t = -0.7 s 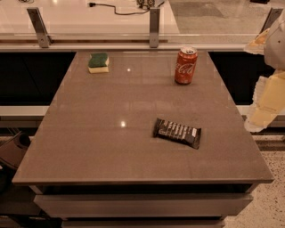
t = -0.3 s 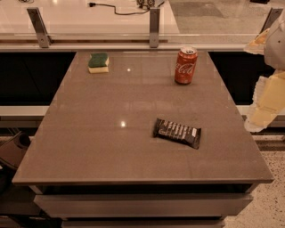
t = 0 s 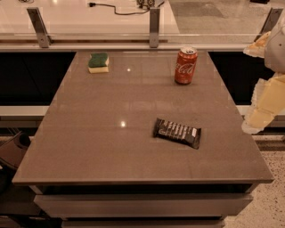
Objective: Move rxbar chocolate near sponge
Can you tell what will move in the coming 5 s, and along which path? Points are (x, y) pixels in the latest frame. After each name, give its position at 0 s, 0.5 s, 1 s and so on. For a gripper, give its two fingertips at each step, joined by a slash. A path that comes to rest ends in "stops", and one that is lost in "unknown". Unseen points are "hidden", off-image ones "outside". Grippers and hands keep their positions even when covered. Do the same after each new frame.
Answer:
white gripper with yellow fingers: (245, 130)/(244, 52) (229, 137)/(235, 65) (210, 144)/(222, 80) (193, 149)/(209, 92) (180, 148)/(198, 98) (176, 151)/(195, 102) (173, 154)/(191, 106) (171, 155)/(186, 109) (170, 148)/(181, 114) (169, 140)/(176, 120) (170, 135)/(175, 120)

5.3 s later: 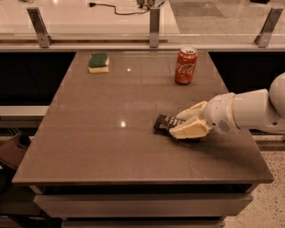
black chocolate rxbar: (179, 128) (178, 108) (169, 90) (154, 73) (140, 56) (138, 54) (135, 51) (131, 49) (126, 46) (124, 49) (122, 55)
white gripper with yellow fingers: (171, 132)/(176, 117) (171, 111)/(177, 98) (161, 92)/(168, 81) (147, 74)/(154, 64) (132, 56)/(140, 47) (130, 53)/(137, 45) (127, 50)/(134, 43) (123, 47)/(130, 41) (118, 44)/(125, 38) (116, 46)/(123, 41) (115, 52)/(122, 47)

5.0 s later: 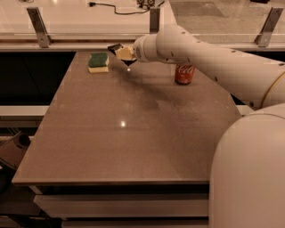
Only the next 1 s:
black chocolate rxbar: (122, 55) (119, 59) (118, 60)
white gripper with yellow fingers: (115, 52)/(122, 47) (113, 57)/(119, 52) (112, 57)/(118, 53)

